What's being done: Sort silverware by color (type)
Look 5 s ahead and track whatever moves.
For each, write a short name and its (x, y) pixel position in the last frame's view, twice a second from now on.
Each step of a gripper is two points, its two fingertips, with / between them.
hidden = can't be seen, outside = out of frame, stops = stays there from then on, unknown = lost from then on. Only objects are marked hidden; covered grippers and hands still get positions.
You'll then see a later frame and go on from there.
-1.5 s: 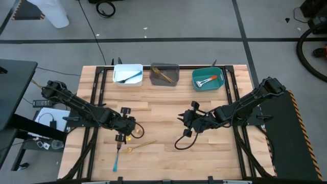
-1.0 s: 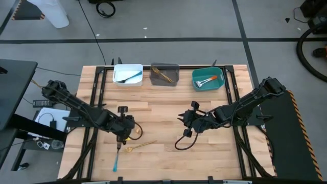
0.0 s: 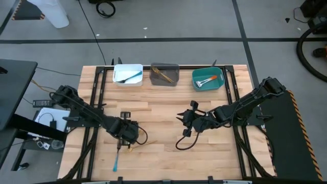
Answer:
gold fork: hidden hidden hidden hidden hidden hidden hidden (154, 108) (158, 105) (161, 100) (162, 97)
robot's left gripper: (130, 125)/(129, 130) (133, 125)/(132, 130) (134, 126)/(133, 130) (133, 126)/(132, 131) (132, 129)/(132, 129) (139, 122)/(139, 123) (149, 114)/(149, 115) (158, 108)/(158, 109) (163, 104)/(163, 105) (166, 98)/(166, 99) (167, 93)/(167, 94)
robot's right gripper: (177, 117)/(177, 115) (176, 119)/(177, 116) (176, 120)/(177, 117) (176, 121)/(176, 118) (176, 121)/(176, 118) (176, 120)/(176, 117) (177, 117)/(178, 114) (178, 117)/(179, 114) (178, 113)/(179, 110) (176, 108)/(177, 105) (176, 103)/(178, 99)

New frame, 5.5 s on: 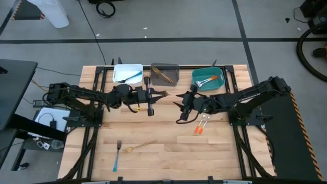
gold fork: (162, 95) (163, 95) (164, 97) (165, 97) (166, 98) (168, 99) (168, 99) (170, 97) (170, 93) (168, 91) (162, 96)
robot's left gripper: (167, 93)/(167, 94) (167, 93)/(167, 94) (167, 95)/(167, 96) (166, 95)/(167, 96) (167, 98)/(167, 99) (169, 98)/(169, 99) (169, 96)/(169, 99) (162, 97)/(163, 103) (157, 114)/(157, 120) (154, 112)/(154, 118) (157, 101)/(158, 106)
robot's right gripper: (174, 102)/(176, 96) (172, 102)/(175, 95) (172, 103)/(174, 95) (170, 100)/(172, 93) (166, 100)/(168, 92) (166, 99)/(166, 97) (166, 98)/(167, 98) (169, 99)/(169, 98) (170, 96)/(170, 95) (170, 94)/(170, 93) (164, 98)/(164, 97)

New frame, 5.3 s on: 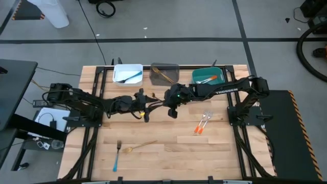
gold fork: (159, 100) (155, 100) (154, 101) (154, 98) (154, 96) (154, 95) (154, 95) (155, 94) (159, 94) (160, 89) (162, 78)
robot's left gripper: (159, 100)/(160, 105) (160, 100)/(161, 105) (160, 101)/(161, 102) (160, 99)/(160, 100) (159, 95)/(159, 96) (159, 95)/(159, 96) (159, 94)/(159, 97) (159, 94)/(160, 99) (159, 100)/(160, 105) (155, 101)/(157, 107) (155, 109)/(156, 116)
robot's right gripper: (163, 106)/(163, 105) (160, 107)/(160, 106) (160, 107)/(160, 106) (161, 104)/(162, 99) (160, 99)/(162, 93) (160, 96)/(160, 95) (160, 96)/(160, 96) (161, 95)/(161, 95) (164, 93)/(164, 92) (165, 90)/(165, 89) (167, 81)/(168, 80)

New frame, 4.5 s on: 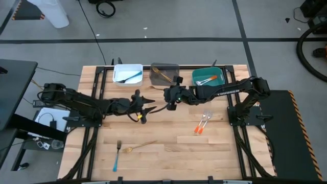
gold fork: (160, 89) (162, 78) (161, 73) (160, 71) (161, 70) (163, 71) (163, 72) (164, 73) stops
robot's left gripper: (155, 101)/(157, 107) (155, 109)/(156, 116) (156, 109)/(156, 116) (154, 108)/(154, 115) (154, 108)/(154, 115) (154, 109)/(154, 115) (150, 103)/(151, 110) (147, 101)/(148, 107) stops
robot's right gripper: (165, 90)/(165, 89) (167, 81)/(168, 80) (167, 76)/(168, 76) (167, 73)/(167, 72) (166, 69)/(166, 69) (164, 70)/(164, 69) (167, 73)/(167, 73) (168, 75)/(168, 75) (168, 73)/(169, 72) (168, 77)/(168, 76) (167, 78)/(169, 77)

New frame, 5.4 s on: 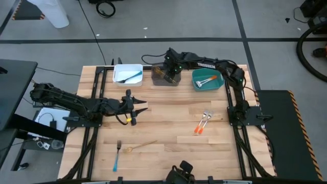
robot's left gripper: (147, 102)/(148, 108) (144, 105)/(145, 111) (139, 115)/(140, 121) (136, 123)/(137, 127) (136, 130)/(136, 135) (137, 132)/(138, 138) (138, 135)/(139, 140) (136, 139)/(136, 145) (137, 141)/(137, 147) (139, 142)/(140, 147) (139, 143)/(140, 149)
robot's right gripper: (167, 76)/(170, 72) (161, 84)/(163, 80) (156, 100)/(157, 95) (156, 108)/(157, 103) (156, 116)/(156, 110) (158, 121)/(158, 115) (160, 120)/(162, 115) (161, 119)/(163, 114) stops

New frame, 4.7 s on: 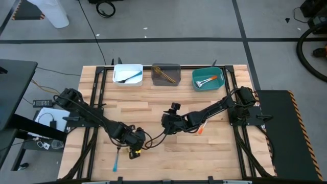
gold fork: (139, 146) (139, 146) (139, 146) (139, 146) (139, 145) (138, 143) hidden hidden (147, 111) (148, 111) (150, 111)
robot's left gripper: (138, 143)/(139, 148) (138, 143)/(139, 148) (138, 143)/(139, 149) (137, 144)/(138, 148) (137, 143)/(137, 144) (136, 138)/(136, 139) (135, 130)/(135, 131) (139, 122)/(139, 123) (144, 114)/(144, 114) (153, 112)/(153, 113) (154, 111)/(154, 111)
robot's right gripper: (163, 117)/(164, 112) (163, 117)/(164, 112) (162, 118)/(164, 113) (163, 118)/(164, 113) (163, 118)/(164, 113) (163, 119)/(164, 114) (162, 120)/(163, 115) (159, 122)/(160, 117) (158, 122)/(159, 117) (159, 116)/(160, 111) (160, 118)/(161, 112)

